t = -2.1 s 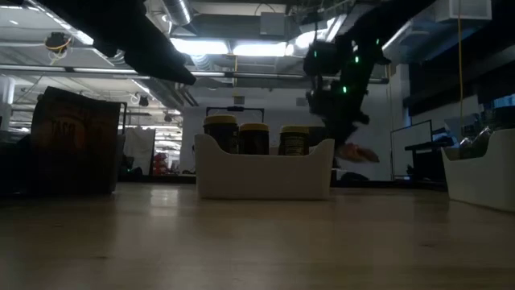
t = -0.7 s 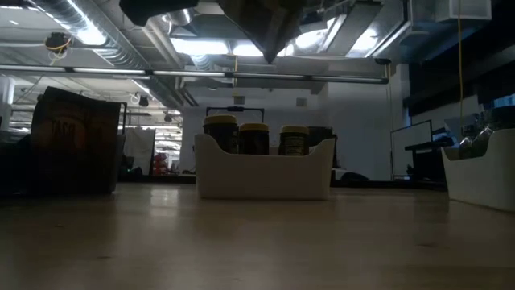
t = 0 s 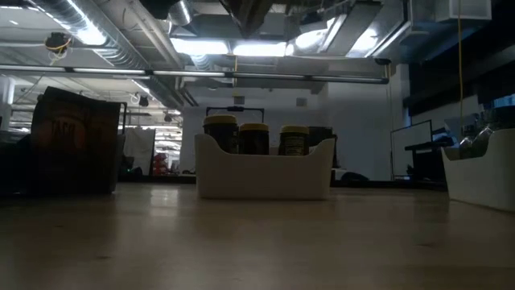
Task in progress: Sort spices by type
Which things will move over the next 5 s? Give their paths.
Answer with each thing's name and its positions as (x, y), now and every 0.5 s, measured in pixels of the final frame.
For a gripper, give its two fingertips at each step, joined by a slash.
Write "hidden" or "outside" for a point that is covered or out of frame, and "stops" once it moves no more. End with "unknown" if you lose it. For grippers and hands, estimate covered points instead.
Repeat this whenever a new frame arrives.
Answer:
small brown seasoning packet: (246, 8) (232, 7) (207, 10) (176, 16) (140, 23) (85, 37) (42, 74) (15, 133) hidden hidden hidden
robot's left gripper: outside outside outside outside outside (105, 15)/(105, 15) (64, 67)/(64, 67) (54, 114)/(54, 114) (69, 134)/(69, 134) (66, 144)/(66, 145) (62, 120)/(66, 123)
robot's right gripper: outside outside outside outside outside outside/(246, 1) outside outside outside/(260, 0) outside/(256, 21) outside/(255, 20)

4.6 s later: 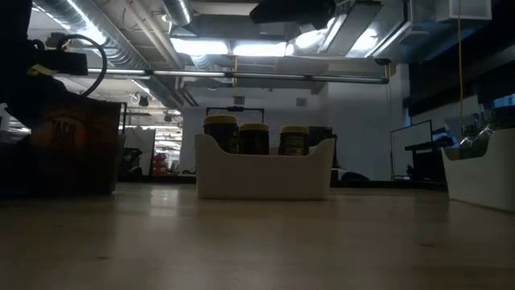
orange taco seasoning packet: (72, 139) (70, 140) (69, 140) (69, 140) (68, 141) (60, 143) (56, 144) stops
dark gray plastic bin: (56, 166) (56, 166) (56, 166) (56, 166) (55, 166) (47, 167) (42, 167) stops
robot's left gripper: (63, 145)/(65, 146) (66, 107)/(70, 108) (127, 47)/(120, 34) (129, 136)/(116, 140) (120, 162)/(114, 168) (106, 166)/(104, 172) (123, 137)/(122, 140) (156, 56)/(156, 56) (157, 9)/(157, 9) (146, 33)/(145, 33) (133, 33)/(133, 33)
robot's right gripper: outside/(256, 20) outside/(255, 20) outside/(255, 19) outside/(255, 19) outside/(255, 18) outside/(256, 20) outside/(250, 9) outside/(267, 11) (284, 59)/(284, 59) (339, 43)/(339, 44) (382, 35)/(381, 37)

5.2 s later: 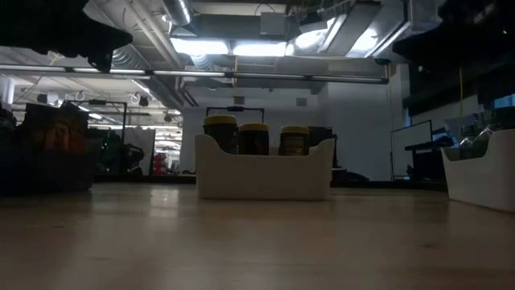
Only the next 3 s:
robot's left gripper: (131, 38)/(131, 38) (128, 73)/(128, 73) stops
robot's right gripper: (392, 47)/(391, 48) (397, 84)/(397, 85) (399, 92)/(398, 93) (400, 90)/(399, 91) (406, 80)/(405, 81) stops

